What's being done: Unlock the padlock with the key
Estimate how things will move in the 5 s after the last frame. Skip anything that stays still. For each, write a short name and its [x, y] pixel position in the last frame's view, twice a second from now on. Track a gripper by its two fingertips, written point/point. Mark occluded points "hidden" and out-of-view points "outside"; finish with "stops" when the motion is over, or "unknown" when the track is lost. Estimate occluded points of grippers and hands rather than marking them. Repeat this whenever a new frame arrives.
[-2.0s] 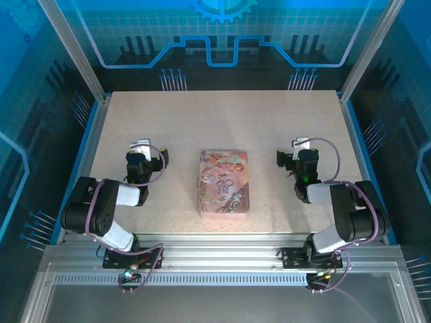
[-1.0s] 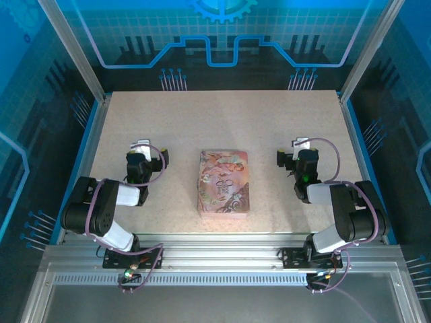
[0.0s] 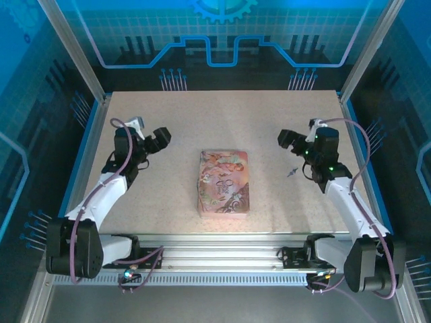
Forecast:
pink illustrated tin box: [224, 184] [224, 184] [225, 183] [228, 168] [228, 164] [228, 164] [229, 164] [229, 165] [224, 161] [225, 154] [226, 150]
small blue padlock: [198, 184] [198, 184] hidden hidden hidden [204, 171] [205, 172] [207, 176] [211, 178] [219, 174] [225, 171]
robot's left gripper: [149, 139]/[166, 131] [190, 181]/[200, 176] [200, 188]/[206, 185] [206, 176]/[212, 173] [203, 171]/[215, 167] [192, 133]/[211, 126] [203, 135]/[219, 130] [201, 140]/[215, 135] [192, 150]/[205, 145] [193, 157]/[206, 151] [195, 157]/[209, 151]
robot's right gripper: [284, 133]/[303, 140] [252, 177]/[265, 180] [244, 185]/[252, 187] [243, 165]/[251, 167] [240, 156]/[254, 159] [252, 171]/[271, 177] [246, 184]/[263, 193] [242, 175]/[258, 185] [243, 157]/[259, 166] [238, 140]/[254, 147] [237, 134]/[253, 139]

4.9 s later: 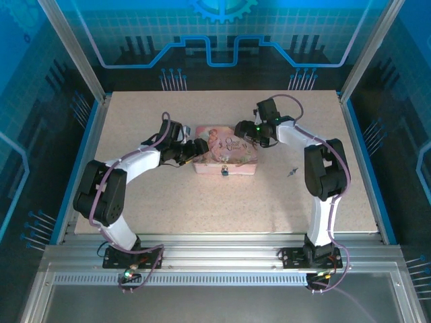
small metal key: [292, 172] [292, 172] [292, 172] [292, 172] [292, 172] [292, 172] [292, 173] [291, 168] [283, 157] [258, 156] [240, 158]
robot's left gripper: [195, 157]/[208, 150] [195, 158]/[209, 150] [193, 159]/[208, 151] [197, 163]/[213, 159] [218, 180]/[235, 181] [220, 182]/[238, 185] [219, 186]/[236, 187] [216, 188]/[234, 190] [216, 178]/[232, 178] [223, 160]/[234, 160] [231, 156]/[238, 156]
robot's right gripper: [237, 134]/[253, 139] [237, 134]/[254, 140] [240, 129]/[259, 135] [268, 137]/[286, 143] [298, 164]/[306, 169] [293, 169]/[299, 173] [292, 171]/[297, 175] [292, 170]/[292, 170] [288, 151]/[289, 152] [257, 150]/[257, 150] [244, 152]/[244, 152]

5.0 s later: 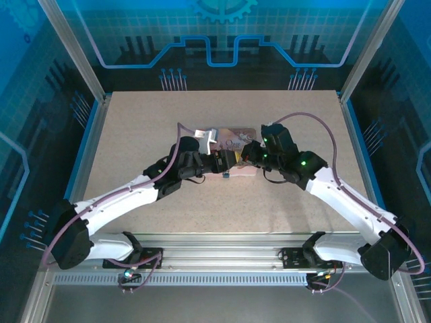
small metal key: [240, 158] [240, 158] [238, 157] [228, 154] [229, 163] [230, 164] [231, 164] [232, 163] [230, 158] [229, 154] [228, 153]
robot's left gripper: [231, 156]/[238, 156] [233, 157]/[238, 156] [236, 156]/[237, 156] [225, 153]/[226, 153] [227, 162]/[227, 162] [229, 165]/[230, 165] [230, 164]/[230, 164] [228, 161]/[231, 162] [221, 159]/[229, 158] [225, 153]/[228, 153] [226, 152]/[226, 152]
robot's right gripper: [244, 152]/[244, 152] [243, 151]/[244, 151] [243, 150]/[245, 151] [259, 155]/[266, 159] [245, 155]/[249, 155] [235, 163]/[237, 161] [234, 165]/[235, 164] [235, 165]/[235, 164] [232, 161]/[233, 161] [229, 156]/[229, 156] [229, 155]/[230, 155]

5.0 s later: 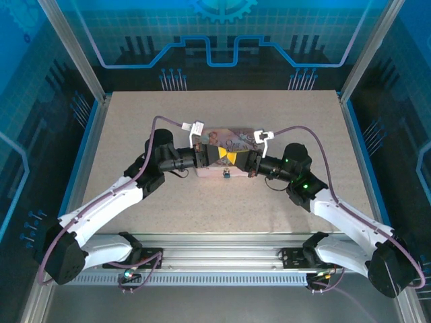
small metal key: [228, 153] [227, 157] [227, 160] [229, 160] [229, 159] [229, 160] [230, 160] [230, 160] [231, 160] [238, 148] [241, 121]
robot's left gripper: [226, 152]/[226, 152] [225, 155]/[225, 155] [225, 158]/[225, 158] [227, 158]/[227, 158] [227, 158]/[227, 158] [227, 159]/[227, 159] [227, 159]/[228, 159] [228, 160]/[228, 160] [224, 157]/[228, 158] [205, 164]/[216, 162] [203, 185]/[221, 184]
robot's right gripper: [229, 155]/[230, 155] [236, 158]/[239, 156] [232, 161]/[234, 159] [230, 162]/[231, 161] [231, 162]/[232, 159] [231, 162]/[233, 159] [232, 161]/[233, 159] [231, 161]/[232, 160] [233, 161]/[233, 161] [242, 146]/[243, 146] [244, 120]/[244, 120]

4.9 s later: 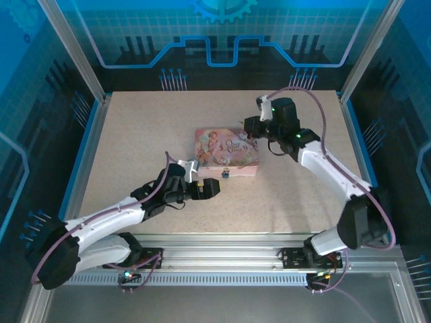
pink illustrated tin box: [227, 152] [227, 152] [228, 151] [229, 149] [231, 148] [232, 148] [233, 148] stops
small blue padlock: [226, 174] [227, 174] [226, 173] [231, 170] stops
small metal key: [242, 122] [238, 111] hidden hidden hidden hidden hidden hidden hidden hidden hidden
robot's left gripper: [203, 186]/[220, 185] [214, 180]/[232, 182] [221, 175]/[239, 180] [229, 173]/[245, 179] [232, 172]/[241, 175] [229, 172]/[240, 174] [231, 171]/[242, 173] [235, 172]/[245, 174] [238, 173]/[247, 175] [236, 173]/[242, 174] [239, 173]/[246, 174]
robot's right gripper: [245, 123]/[245, 123] [241, 111]/[242, 111] [244, 111]/[244, 111] [242, 119]/[243, 119] [241, 121]/[241, 121] stops

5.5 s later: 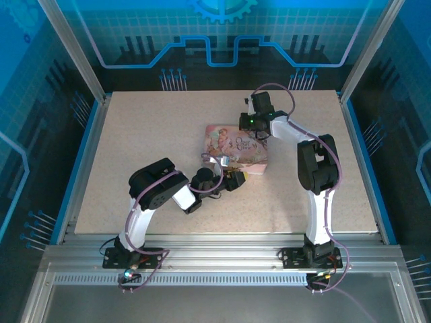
pink illustrated tin box: [236, 149] [235, 149] [235, 149] [234, 149] [233, 149] [234, 151] [234, 152] [233, 153] [228, 151] [226, 151] [224, 150]
robot's left gripper: [241, 173]/[246, 173] [240, 172]/[245, 173] [237, 173]/[241, 172] [232, 173]/[237, 172] [231, 173]/[232, 173] [227, 174]/[229, 174] stops
robot's right gripper: [241, 123]/[242, 123] [241, 123]/[242, 123] [241, 124]/[242, 124] [241, 125]/[242, 125] [241, 125]/[241, 125] [242, 126]/[243, 126] [263, 128]/[264, 128] [270, 145]/[270, 145] [263, 137]/[263, 137] [261, 135]/[261, 135] [270, 146]/[270, 146]

